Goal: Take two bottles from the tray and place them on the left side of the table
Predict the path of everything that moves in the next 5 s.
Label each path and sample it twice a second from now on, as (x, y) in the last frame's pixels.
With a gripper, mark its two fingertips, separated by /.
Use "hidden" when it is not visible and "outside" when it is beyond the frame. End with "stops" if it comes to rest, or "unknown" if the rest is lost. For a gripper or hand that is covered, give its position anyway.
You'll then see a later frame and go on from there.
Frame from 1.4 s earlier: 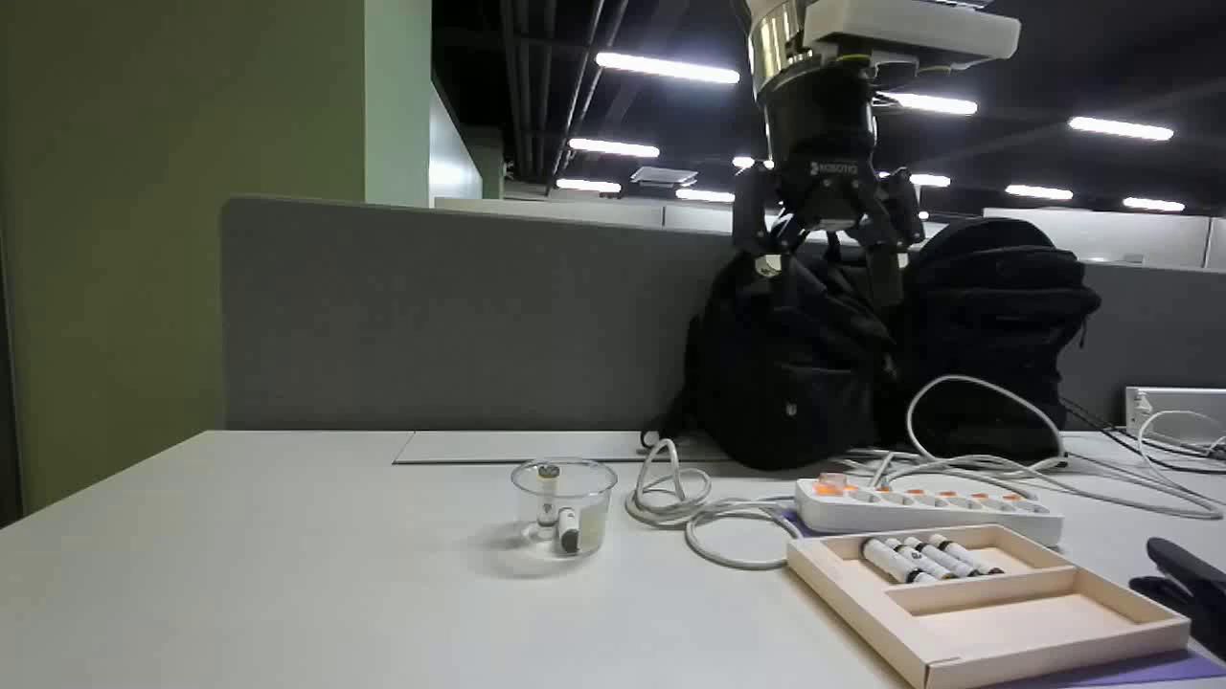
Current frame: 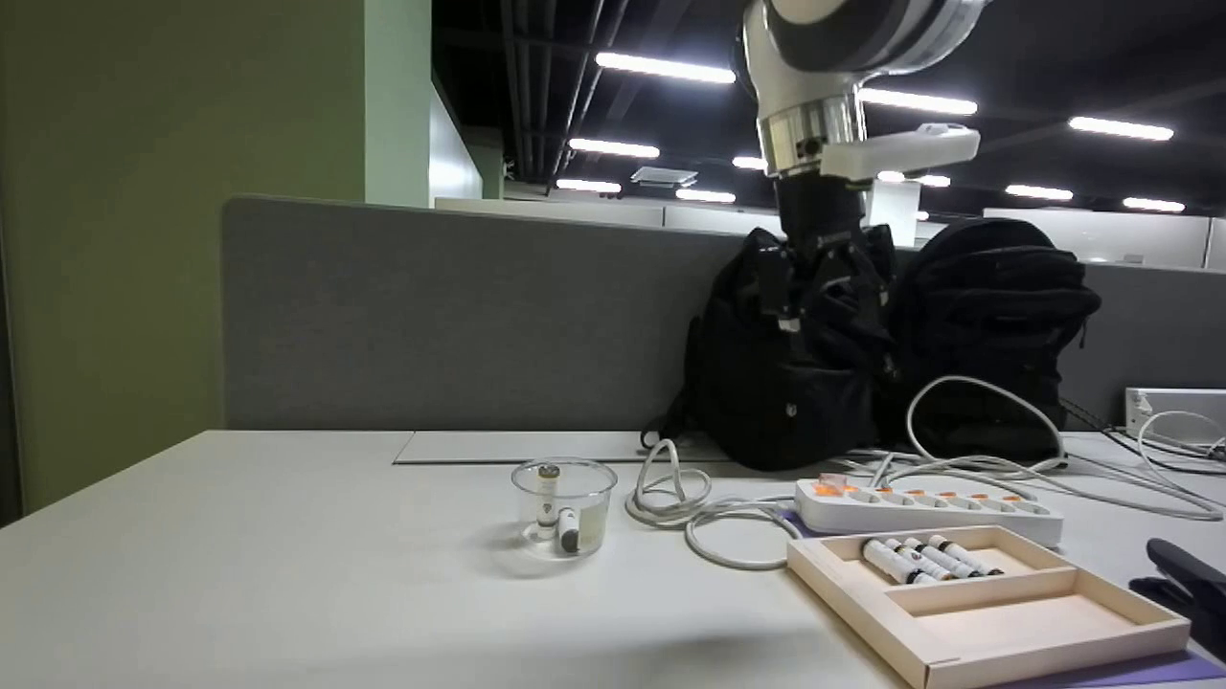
small white-labeled bottle: (891, 561) (891, 561) (891, 561) (891, 561) (891, 561) (890, 562) (889, 564) (893, 549) (843, 490) (739, 459) (697, 517)
small white-labeled bottle: (918, 561) (918, 561) (918, 561) (918, 561) (918, 561) (916, 561) (912, 561) (912, 545) (862, 486) (756, 457) (715, 517)
gripper: (868, 330)/(804, 351) (887, 353)/(823, 371) (887, 389)/(822, 405) (913, 486)/(840, 493) (925, 528)/(855, 535) (921, 564)/(851, 569) (915, 578)/(862, 583) (898, 583)/(882, 584) (839, 532)/(839, 532) (727, 499)/(727, 499) (688, 572)/(688, 572)

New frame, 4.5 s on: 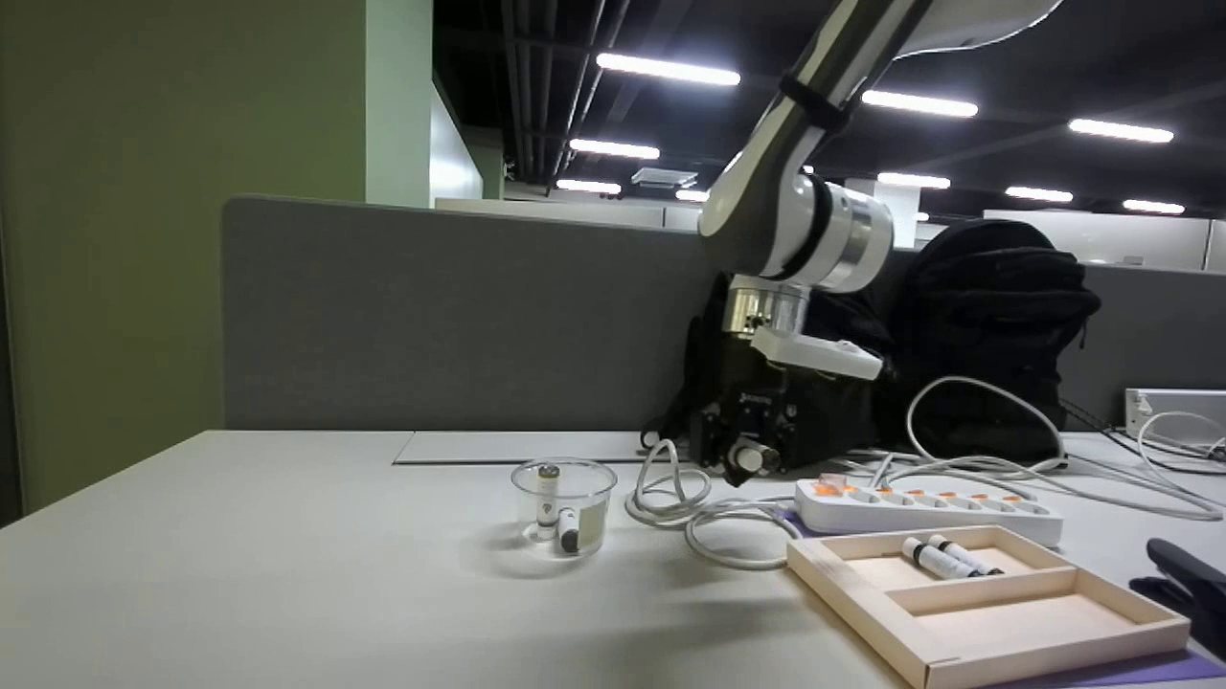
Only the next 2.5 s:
small white-labeled bottle: (741, 455) (700, 513) (679, 546) (658, 568) (646, 588) (649, 586)
small white-labeled bottle: (759, 454) (717, 513) (696, 544) (676, 562) (665, 576) (666, 576)
gripper: (734, 496)/(734, 496) (688, 569)/(688, 569) (676, 615)/(676, 615) (664, 618)/(648, 623) (679, 582)/(633, 597) (698, 546)/(639, 562)

